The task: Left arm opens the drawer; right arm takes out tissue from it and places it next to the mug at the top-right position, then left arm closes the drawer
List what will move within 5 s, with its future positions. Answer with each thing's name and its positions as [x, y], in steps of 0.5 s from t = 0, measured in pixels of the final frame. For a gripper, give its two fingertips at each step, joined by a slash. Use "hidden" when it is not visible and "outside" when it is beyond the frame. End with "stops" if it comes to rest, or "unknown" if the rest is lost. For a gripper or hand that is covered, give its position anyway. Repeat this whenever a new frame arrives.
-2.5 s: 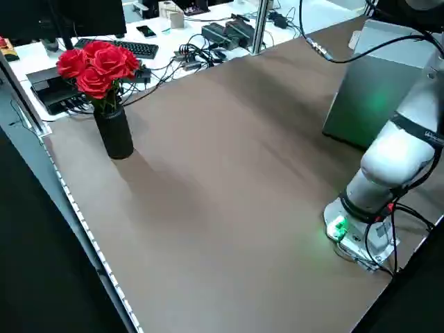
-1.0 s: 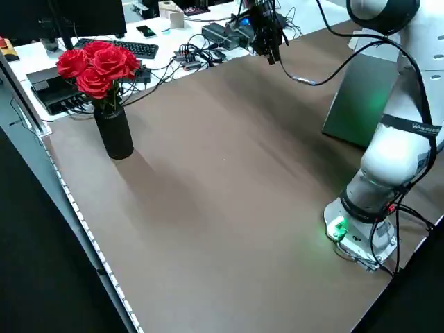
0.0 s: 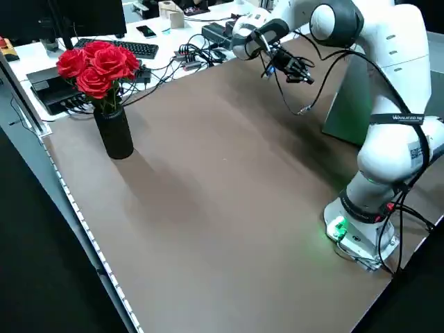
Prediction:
wooden drawer with gray front: [380, 68] [380, 68] [380, 68] [380, 68] [380, 68] [380, 68] [380, 68] [379, 69] [377, 70] [372, 71] [366, 72]
left gripper: [311, 83]/[313, 79] [321, 82]/[323, 79] [331, 82]/[333, 78] [336, 81]/[338, 78] [341, 80]/[342, 77] [345, 79]/[347, 76] [346, 80]/[347, 77] [345, 82]/[347, 78] [344, 83]/[345, 80] [339, 83]/[340, 80] [331, 82]/[332, 78]

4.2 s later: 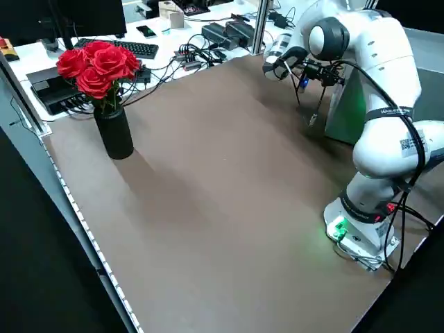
wooden drawer with gray front: [376, 70] [370, 71] [363, 73] [350, 71] [336, 69] [329, 67] stops
left gripper: [343, 84]/[345, 80] [336, 83]/[337, 79] [328, 81]/[329, 78] [312, 79]/[313, 75] [294, 76]/[296, 72] [282, 73]/[284, 70] [275, 71]/[277, 68] outside outside outside outside

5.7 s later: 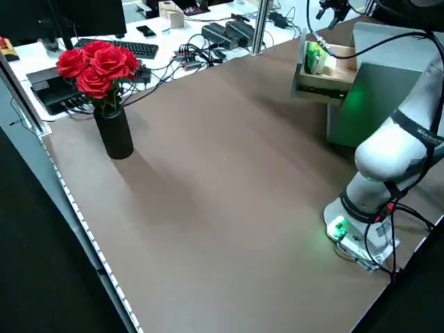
green tissue pack: [318, 58] [318, 58] [318, 58] [318, 58] [318, 58] [318, 58] [318, 58] [318, 58] [318, 57] [320, 47] [322, 37]
right gripper: [318, 19]/[330, 29] [315, 23]/[327, 34] [312, 28]/[324, 38] [312, 31]/[324, 42] [313, 35]/[323, 44] [314, 39]/[322, 46] [316, 43]/[320, 47] [316, 45]/[320, 47] [316, 44]/[319, 46] [319, 33]/[321, 35] [321, 23]/[324, 25]

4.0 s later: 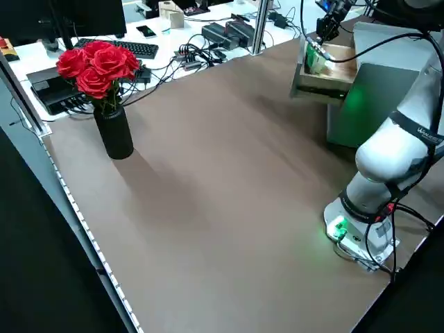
wooden drawer with gray front: [329, 67] [329, 67] [329, 67] [329, 67] [329, 67] [329, 67] [329, 67] [329, 67] [330, 68] [332, 68] [345, 70]
green tissue pack: [318, 57] [320, 47] [322, 37] [325, 25] [331, 9] [336, 2] [340, 14] [345, 26] [346, 34] [345, 40] [344, 43]
left gripper: outside outside outside outside [249, 11]/[252, 10] [257, 20]/[260, 18] [267, 34]/[270, 32] [277, 48]/[280, 46] [286, 55]/[289, 53] [295, 58]/[299, 56] [310, 60]/[314, 58]
right gripper: [316, 44]/[319, 46] [319, 33]/[321, 35] [321, 23]/[324, 25] [323, 15]/[325, 17] outside outside outside [343, 19]/[346, 22] [342, 25]/[346, 27] [342, 34]/[346, 36] [340, 38]/[347, 42]

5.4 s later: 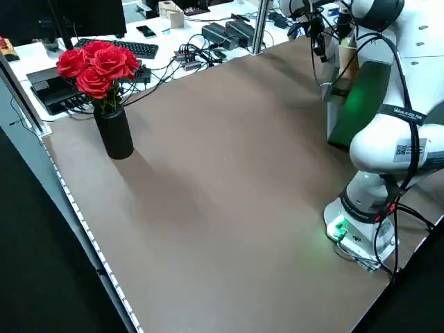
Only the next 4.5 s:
wooden drawer with gray front: [359, 71] [370, 73] [375, 74] stops
left gripper: [323, 62]/[327, 60] [334, 64]/[338, 62] [339, 64]/[343, 62] [341, 65]/[344, 63] [340, 67]/[343, 65] [338, 68]/[342, 66] [326, 58]/[330, 56] [304, 38]/[308, 36] [282, 17]/[285, 16] outside
right gripper: [338, 42]/[348, 46] [337, 38]/[350, 45] [339, 30]/[352, 37] [340, 25]/[353, 33] outside outside outside outside outside outside

